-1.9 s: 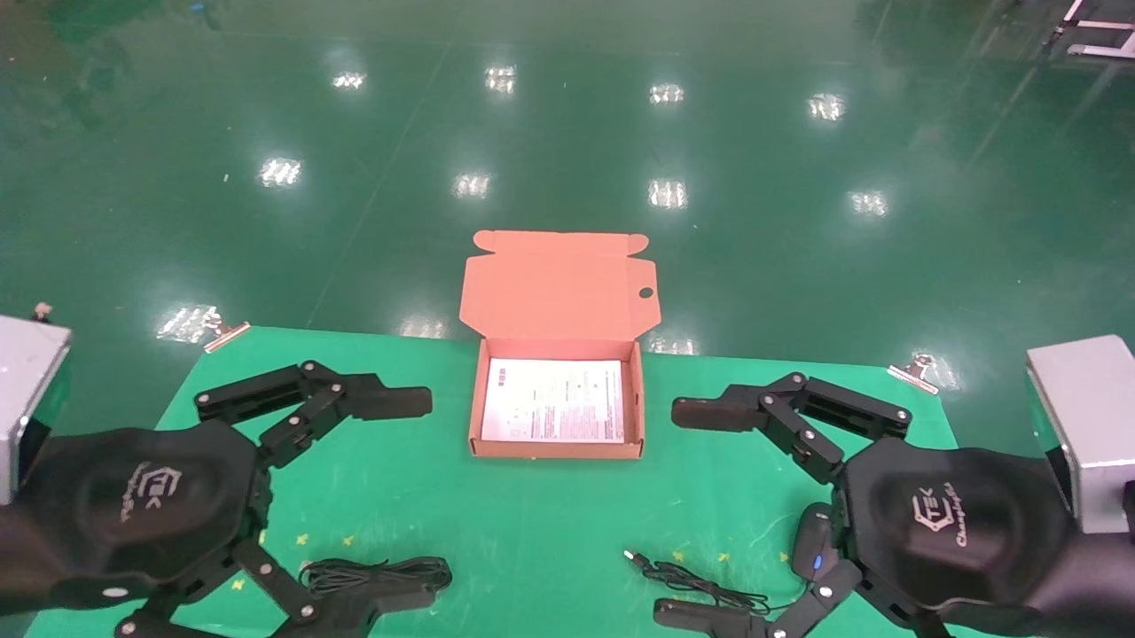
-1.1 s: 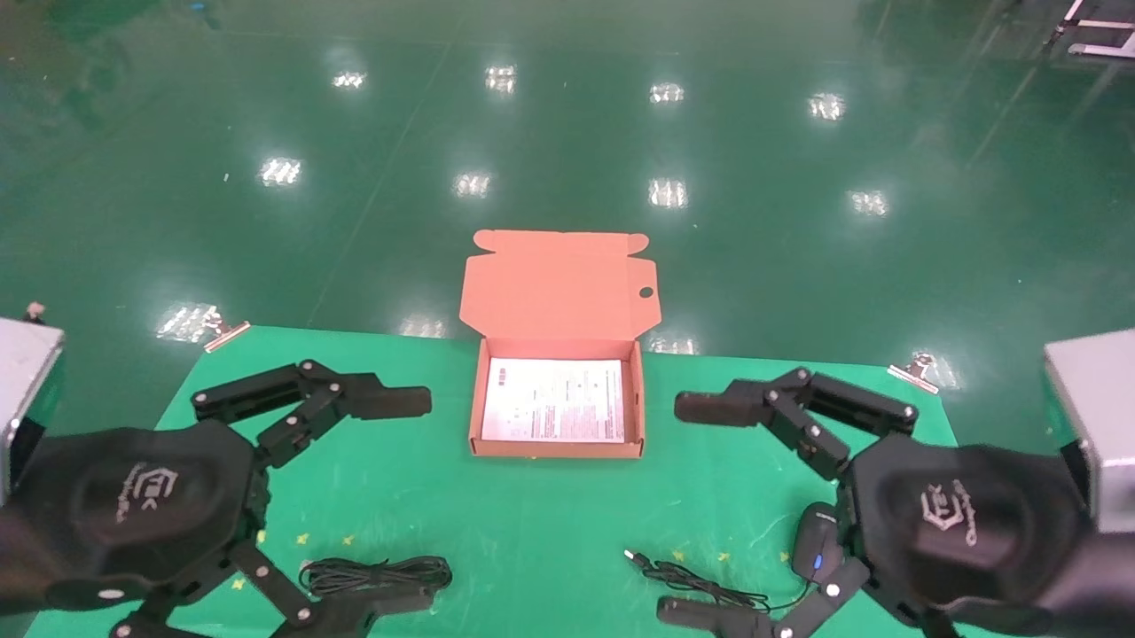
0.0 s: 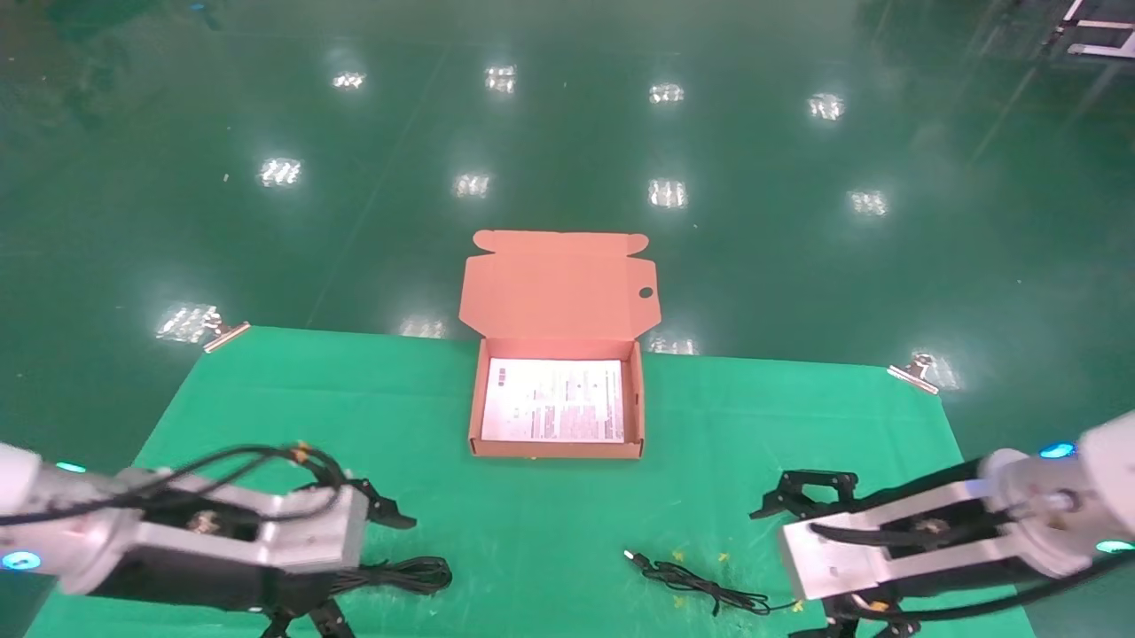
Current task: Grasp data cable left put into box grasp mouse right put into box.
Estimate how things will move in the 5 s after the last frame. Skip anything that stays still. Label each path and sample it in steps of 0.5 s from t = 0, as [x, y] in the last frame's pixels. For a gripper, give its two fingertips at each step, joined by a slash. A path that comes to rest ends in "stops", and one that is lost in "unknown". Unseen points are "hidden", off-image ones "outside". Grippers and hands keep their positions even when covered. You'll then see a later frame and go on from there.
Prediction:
coiled black data cable: [376, 576] [376, 576] [376, 576] [376, 576] [376, 576] [376, 576] [376, 576] [379, 568] [383, 489] [397, 364] [437, 251]
black wired mouse: hidden [814, 544] [814, 544] [814, 544] [814, 544] [814, 544] [814, 544] [814, 544] [790, 494] [737, 405] [630, 295]
robot's left gripper: outside/[403, 552] outside/[374, 564] [362, 628]/[367, 552] [369, 619]/[369, 547] [362, 616]/[363, 546] [362, 613]/[363, 547] [365, 606]/[365, 557] [367, 593]/[367, 571] [369, 550]/[369, 540] [390, 380]/[390, 370] [426, 265]/[425, 255]
robot's right gripper: [788, 631]/[753, 538] [784, 627]/[750, 545] [754, 634]/[734, 553] [735, 636]/[720, 559] [738, 633]/[722, 559] [738, 628]/[722, 558] [735, 619]/[723, 568] [729, 604]/[725, 583] [736, 550]/[735, 544] [700, 318]/[701, 314] [592, 179]/[593, 175]

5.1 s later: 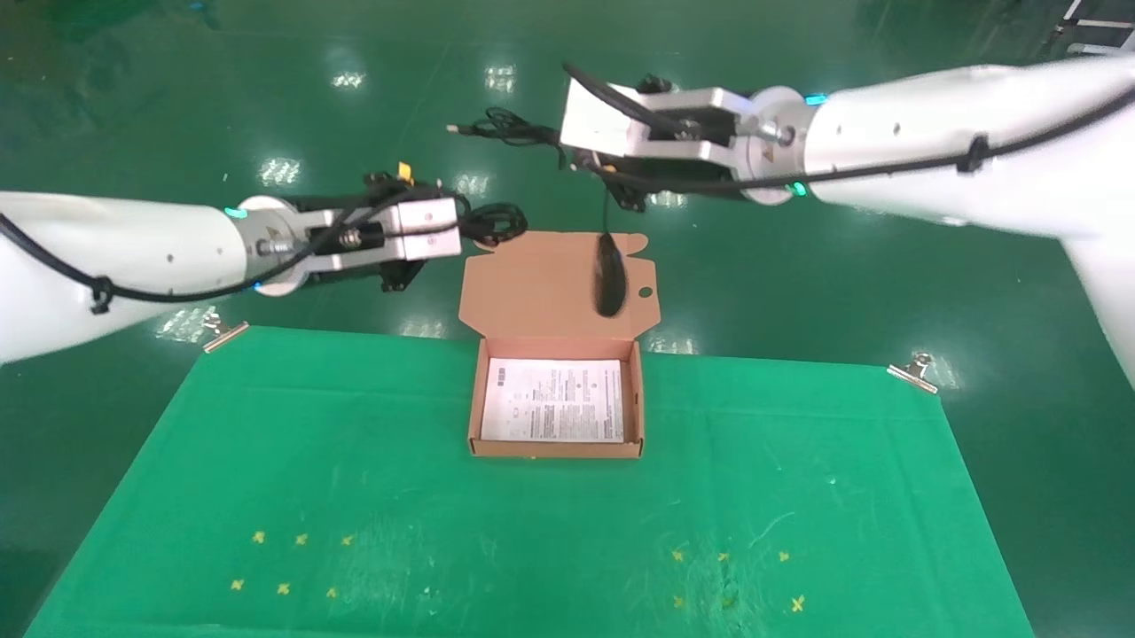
coiled black data cable: [445, 229] [409, 237] [338, 266] [326, 267] [321, 268] [321, 268] [337, 274] [418, 307] [506, 348] [554, 373] [564, 383]
black wired mouse: [608, 273] [571, 242] [567, 320] [546, 367] [530, 409] [527, 423] stops
robot's left gripper: [428, 254]/[427, 244] [394, 254]/[393, 245] [318, 281]/[317, 272] [305, 284]/[303, 275] [305, 284]/[303, 275] [305, 284]/[303, 275] [313, 288]/[312, 279] [413, 323]/[412, 314] [501, 361]/[501, 353] [537, 379]/[538, 372] [542, 384]/[543, 374]
robot's right gripper: [579, 165]/[580, 160] [551, 164]/[551, 159] [540, 239]/[540, 235] [519, 304]/[519, 300] [520, 360]/[520, 356] [563, 391]/[564, 387] [573, 397]/[576, 390] [630, 367]/[641, 341] [719, 363]/[742, 312] [779, 377]/[809, 312] [785, 379]/[816, 312]

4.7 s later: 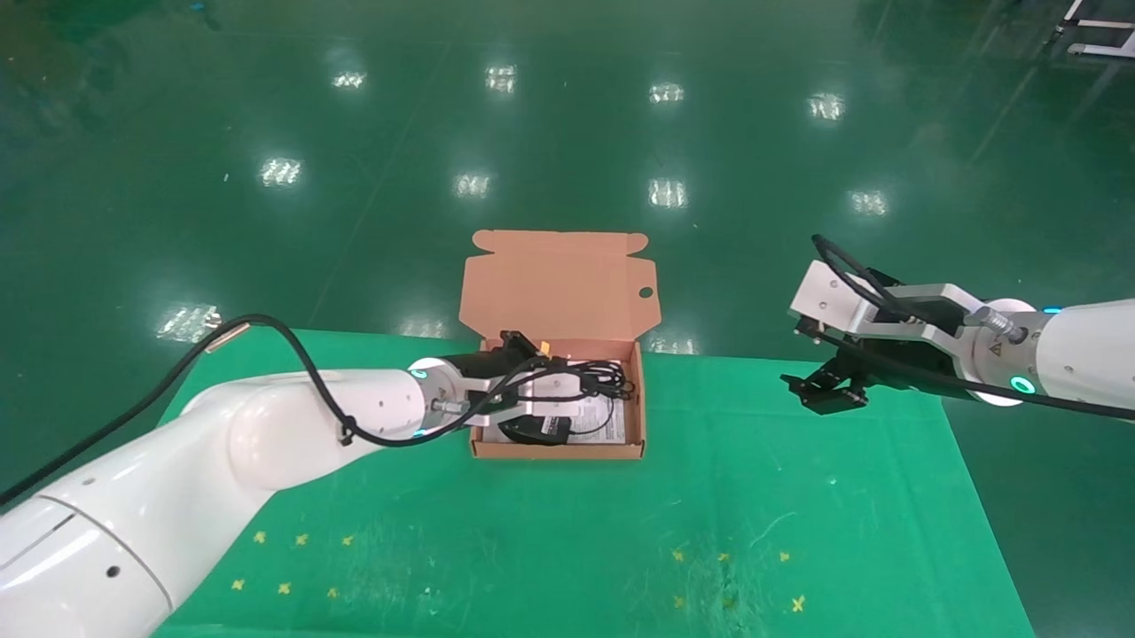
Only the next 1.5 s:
robot's left gripper: [542, 383]/[543, 375] [539, 382]/[540, 368] [515, 273]/[509, 239] [503, 283]/[483, 229]
robot's right gripper: [785, 379]/[816, 312] [784, 376]/[815, 309] [798, 304]/[827, 228] [780, 351]/[801, 275]

